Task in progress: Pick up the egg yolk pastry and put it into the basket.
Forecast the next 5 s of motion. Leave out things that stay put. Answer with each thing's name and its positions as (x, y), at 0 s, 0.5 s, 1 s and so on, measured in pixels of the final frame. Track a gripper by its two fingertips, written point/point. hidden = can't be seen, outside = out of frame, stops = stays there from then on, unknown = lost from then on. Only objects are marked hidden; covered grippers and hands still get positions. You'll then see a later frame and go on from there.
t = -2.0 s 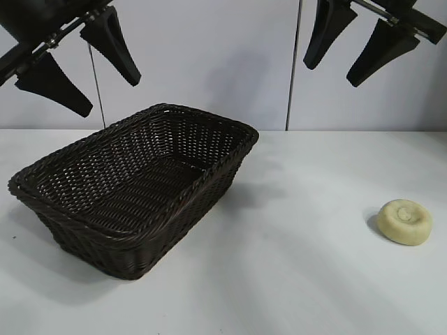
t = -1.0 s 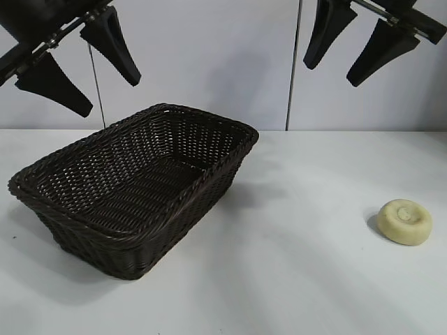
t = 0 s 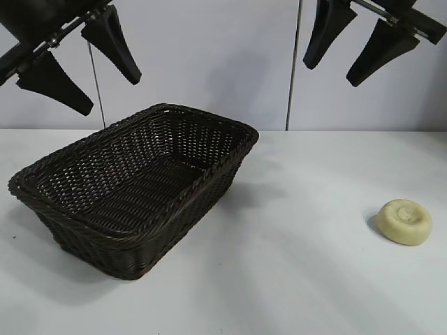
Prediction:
dark wicker basket: (133, 188) (133, 188) (133, 188) (133, 188) (133, 188) (133, 188) (133, 188) (133, 188) (133, 188) (139, 191) (164, 177)
left gripper: (89, 112)/(138, 81) (76, 118)/(128, 83) (53, 121)/(110, 84) (17, 138)/(81, 95) (4, 190)/(66, 140) (11, 231)/(66, 174) (18, 229)/(70, 175) (30, 249)/(77, 198) (53, 256)/(83, 217) (63, 243)/(74, 226) (80, 213)/(87, 197)

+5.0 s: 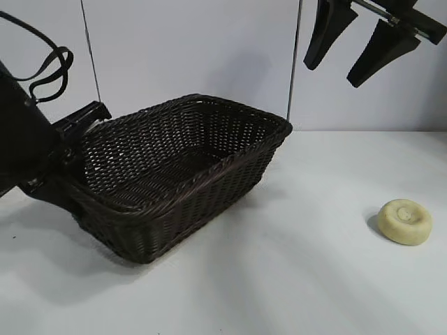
dark wicker basket: (166, 175) (178, 159) (188, 153) (197, 156) (199, 173) (200, 194) stops
left gripper: (81, 211)/(89, 195) (82, 190)/(92, 177) (76, 170)/(92, 163) (94, 161)/(108, 155) (100, 173)/(114, 167) (105, 192)/(120, 187) (90, 183)/(131, 178) (75, 163)/(134, 156) (62, 115)/(114, 98) (61, 83)/(116, 52) (83, 125)/(136, 87)

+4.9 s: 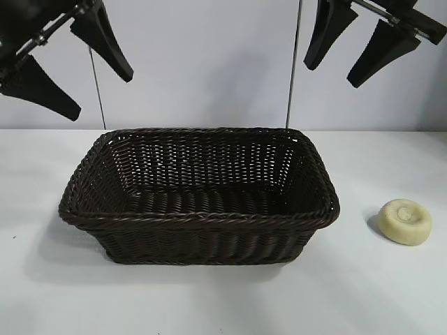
left gripper: (76, 118)/(129, 79) (104, 147)/(157, 111) (105, 148)/(157, 113) stops
right gripper: (309, 68)/(352, 84) (309, 68)/(352, 84) (309, 68)/(352, 84) (308, 68)/(351, 84) (362, 57)/(406, 74) (397, 64)/(438, 81) (420, 99)/(446, 114) (408, 138)/(446, 148) (392, 178)/(436, 190) (385, 207)/(430, 219) (397, 220)/(430, 220)

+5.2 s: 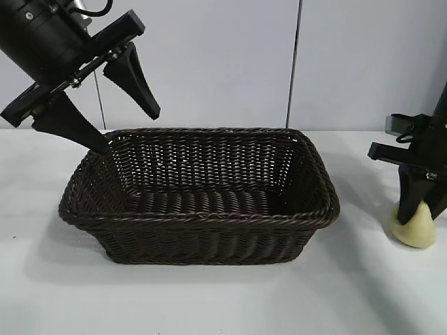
round yellow egg yolk pastry: (413, 224) (406, 155) (396, 90) (306, 92) (255, 123) (231, 183) (230, 210) stops
right gripper: (402, 223)/(430, 218) (396, 153)/(424, 149) (386, 86)/(416, 83) (298, 89)/(325, 83) (248, 120)/(274, 114) (225, 180)/(249, 173) (214, 166)/(252, 179) (202, 131)/(249, 145) (224, 96)/(271, 111) (266, 69)/(312, 86) (285, 89)/(332, 104)

